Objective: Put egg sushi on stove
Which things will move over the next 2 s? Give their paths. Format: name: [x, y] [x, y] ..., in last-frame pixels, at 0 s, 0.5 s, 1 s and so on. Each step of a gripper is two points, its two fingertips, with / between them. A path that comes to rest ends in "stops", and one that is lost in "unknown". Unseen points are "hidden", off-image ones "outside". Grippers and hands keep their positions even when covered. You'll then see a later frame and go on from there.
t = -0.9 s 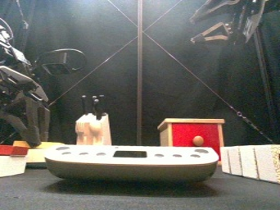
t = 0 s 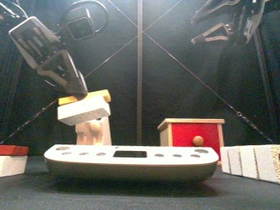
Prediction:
egg sushi: [84, 108] [106, 120] [128, 132] [133, 135] [133, 135]
left gripper: [80, 98]/[85, 96] [104, 112]/[107, 110] [128, 126]/[129, 123] [132, 127]/[135, 125] [131, 125]/[136, 124]

